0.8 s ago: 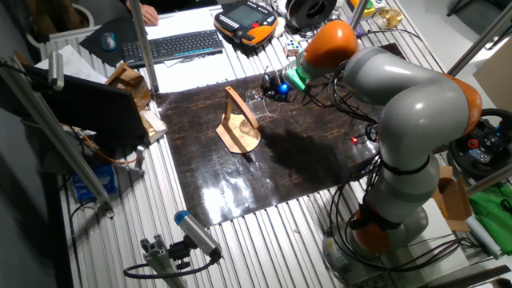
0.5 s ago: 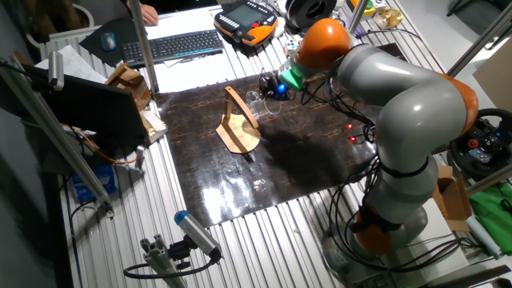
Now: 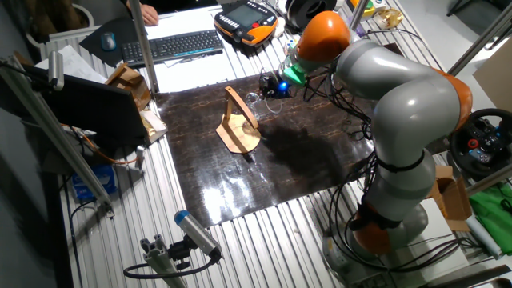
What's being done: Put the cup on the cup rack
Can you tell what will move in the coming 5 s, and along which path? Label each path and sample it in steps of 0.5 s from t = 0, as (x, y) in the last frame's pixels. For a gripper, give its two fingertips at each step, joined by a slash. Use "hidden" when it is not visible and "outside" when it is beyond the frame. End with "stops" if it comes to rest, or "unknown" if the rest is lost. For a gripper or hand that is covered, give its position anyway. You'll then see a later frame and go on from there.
clear plastic cup: (265, 103) (259, 99) (255, 96) (253, 96) (253, 96) (253, 97) (253, 98) (251, 99) (250, 100) stops
gripper: (261, 97)/(262, 98) (257, 93)/(258, 94) (252, 90)/(253, 91) (250, 90)/(251, 90) (250, 90)/(251, 91) (252, 91)/(253, 91) (251, 93)/(252, 93) (250, 94)/(250, 94) (248, 93)/(252, 95) (252, 87)/(256, 89) (250, 86)/(253, 87)

